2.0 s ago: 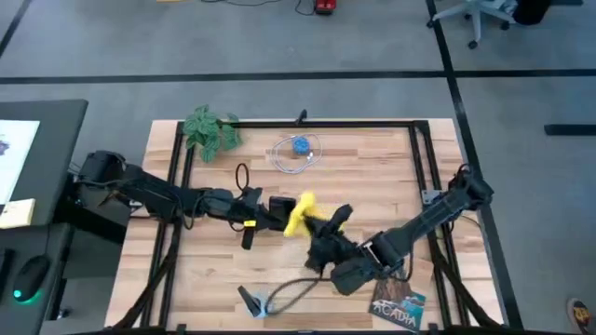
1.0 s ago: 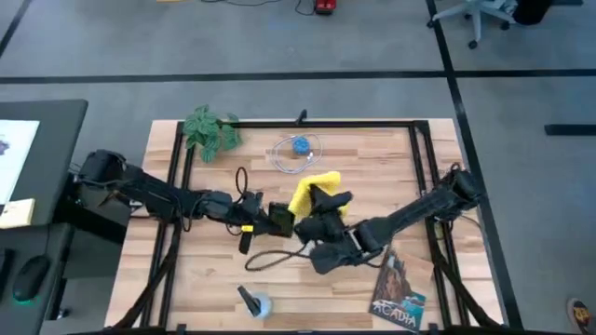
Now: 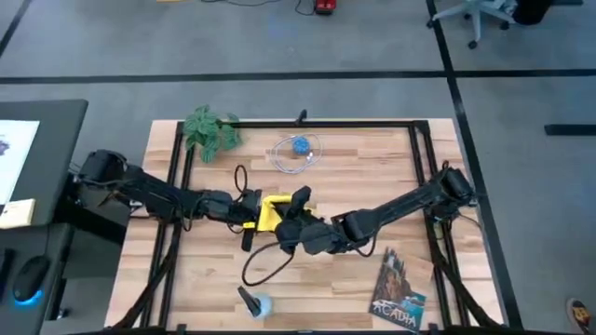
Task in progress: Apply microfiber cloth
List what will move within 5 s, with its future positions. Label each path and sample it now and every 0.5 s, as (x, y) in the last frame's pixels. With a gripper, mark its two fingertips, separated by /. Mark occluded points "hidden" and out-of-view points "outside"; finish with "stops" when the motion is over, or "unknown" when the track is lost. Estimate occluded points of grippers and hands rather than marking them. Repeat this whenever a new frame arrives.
yellow microfiber cloth: (281, 212) (308, 199) (324, 230) (321, 247) stops
black smartphone: (278, 213) (279, 223) (280, 220) (278, 228) (270, 245) (271, 244) (271, 243) (272, 239) (272, 224) (271, 209) (275, 199)
left gripper: (281, 221)/(279, 223) (280, 230)/(278, 233) (282, 227)/(280, 230) (278, 235)/(276, 238) (271, 253)/(268, 255) (270, 252)/(268, 253) (270, 250)/(267, 252) (271, 247)/(268, 248) (275, 230)/(271, 232) (278, 214)/(275, 216) (284, 200)/(281, 207)
right gripper: (273, 207)/(276, 204) (304, 191)/(308, 190) (319, 227)/(323, 226) (312, 239)/(319, 237) (296, 234)/(306, 224) (286, 239)/(293, 228) (276, 244)/(280, 233) (277, 242)/(279, 235) (274, 228)/(276, 223) (272, 215)/(273, 210) (273, 205)/(274, 201)

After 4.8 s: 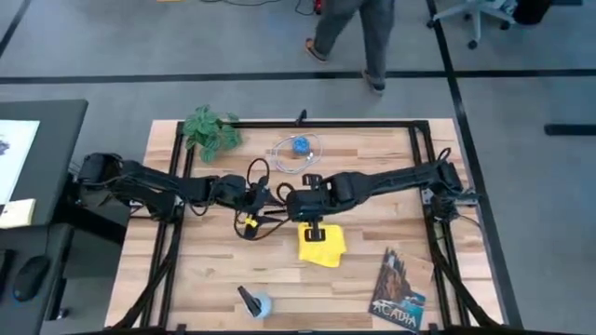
yellow microfiber cloth: (321, 245) (321, 245) (321, 245) (321, 245) (321, 245) (321, 245) (321, 245) (321, 243) (315, 241) (306, 235) (295, 228)
black smartphone: (271, 200) (281, 197) (286, 199) (286, 199) (287, 200) (288, 201) (276, 203) (265, 206) (264, 208) (270, 207) (276, 205)
left gripper: (280, 204)/(277, 207) (290, 195)/(287, 207) (294, 195)/(292, 209) (294, 196)/(292, 209) (293, 201)/(291, 209) (292, 205)/(291, 208) (273, 209)/(271, 212) (261, 213)/(260, 215) (263, 216)/(261, 219) (269, 215)/(267, 218) (276, 213)/(274, 216)
right gripper: (270, 207)/(271, 202) (277, 204)/(277, 199) (282, 205)/(282, 200) (282, 205)/(282, 200) (283, 207)/(283, 199) (284, 209)/(283, 197) (306, 240)/(304, 224) (311, 243)/(313, 232) (303, 242)/(306, 237) (296, 235)/(299, 232) (290, 227)/(292, 224)

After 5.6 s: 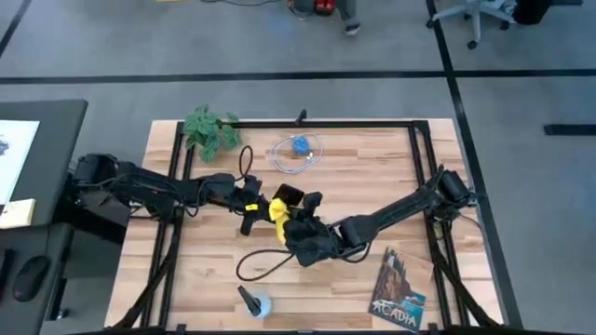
yellow microfiber cloth: (283, 220) (283, 220) (283, 221) (283, 221) (281, 218) (279, 214) (287, 208) (288, 207) (279, 211) (281, 209) (293, 198)
black smartphone: (284, 203) (284, 198) (284, 194) (284, 189) (284, 188) (283, 186) (284, 192) (282, 197) (278, 199) (275, 203) (276, 206)
left gripper: (284, 211)/(282, 214) (284, 207)/(282, 209) (283, 202)/(282, 205) (283, 197)/(281, 200) (283, 195)/(281, 198) (283, 193)/(281, 197) (284, 200)/(282, 203) (284, 205)/(282, 208) (282, 208)/(280, 210) (281, 211)/(279, 213) (283, 214)/(281, 216)
right gripper: (282, 218)/(285, 215) (283, 218)/(286, 215) (283, 218)/(286, 216) (284, 219)/(287, 216) (282, 215)/(285, 212) (280, 212)/(283, 209) (288, 202)/(291, 199) (288, 198)/(291, 195) (277, 205)/(279, 202) (280, 202)/(283, 199) (296, 187)/(299, 185)

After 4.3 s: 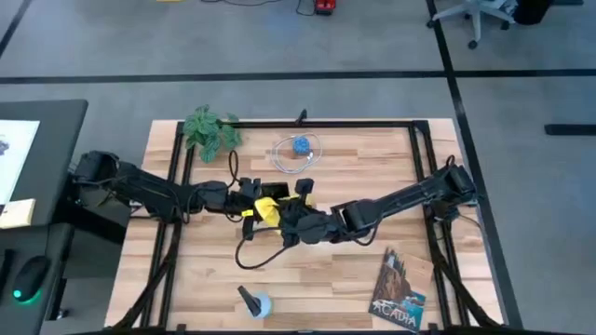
yellow microfiber cloth: (277, 213) (288, 202) (300, 191) (297, 195) (290, 203) (285, 207) (284, 205) (283, 204) (293, 216) (305, 232) (334, 219)
black smartphone: (275, 201) (276, 205) (276, 209) (276, 209) (274, 208) (274, 207) (273, 206) (273, 205) (268, 200) (261, 193) (258, 192)
left gripper: (280, 209)/(278, 212) (282, 212)/(280, 215) (284, 215)/(282, 218) (283, 215)/(281, 218) (281, 214)/(279, 217) (280, 213)/(278, 215) (280, 212)/(278, 214) (280, 211)/(278, 213) (274, 205)/(272, 208) (266, 199)/(264, 202) (264, 199)/(262, 202)
right gripper: (274, 207)/(277, 205) (289, 193)/(293, 191) (305, 179)/(309, 177) (302, 185)/(305, 183) (294, 196)/(297, 194) (287, 201)/(291, 198) (284, 196)/(287, 194) (280, 192)/(284, 189) (291, 206)/(295, 203) (305, 224)/(309, 222) (329, 215)/(334, 214)

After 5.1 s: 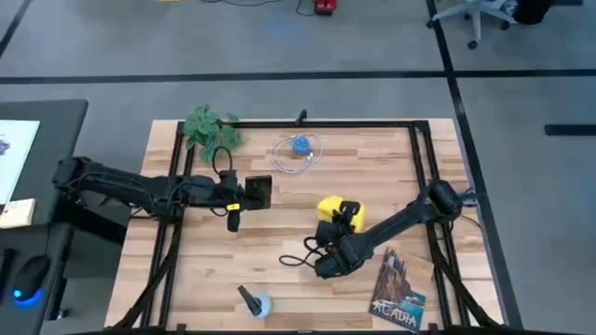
yellow microfiber cloth: (341, 215) (344, 215) (320, 217) (297, 219) (275, 219) (267, 214) (269, 218) (273, 210) (271, 217) (267, 224) (265, 222)
black smartphone: (258, 193) (258, 194) (257, 199) (255, 205) (261, 208) (267, 207) (266, 207) (266, 210) stops
left gripper: (264, 199)/(262, 202) (264, 201)/(262, 204) (262, 208)/(260, 211) (261, 215)/(259, 217) (267, 217)/(265, 219) stops
right gripper: (334, 212)/(339, 211) (342, 215)/(346, 215) (323, 217)/(327, 216) (305, 219)/(308, 217) (277, 217)/(280, 213) (269, 207)/(271, 204) (271, 212)/(274, 208) (274, 201)/(277, 198) (273, 211)/(275, 207) (267, 220)/(269, 216) (264, 216)/(266, 213)

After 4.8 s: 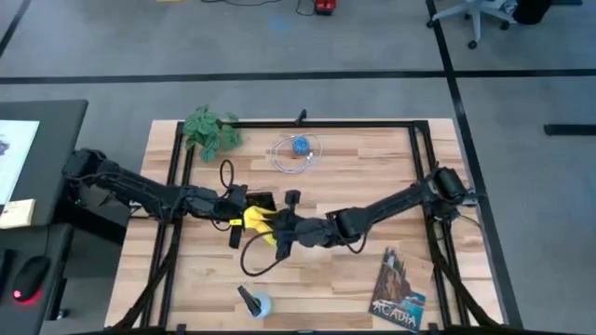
yellow microfiber cloth: (263, 224) (270, 217) (277, 211) (297, 212) (308, 222) (317, 234) stops
left gripper: (268, 218)/(266, 221) (269, 218)/(267, 221) (270, 219)/(268, 221) (267, 222)/(265, 225) (266, 224)/(264, 227) (266, 225)/(264, 228) (266, 221)/(264, 229) (260, 213)/(257, 228) (256, 208)/(252, 227) (257, 208)/(254, 223) (261, 211)/(259, 217)
right gripper: (261, 220)/(263, 216) (268, 212)/(271, 208) (276, 204)/(279, 201) (295, 207)/(299, 205) (290, 215)/(292, 205) (277, 223)/(278, 202) (266, 224)/(267, 211) stops

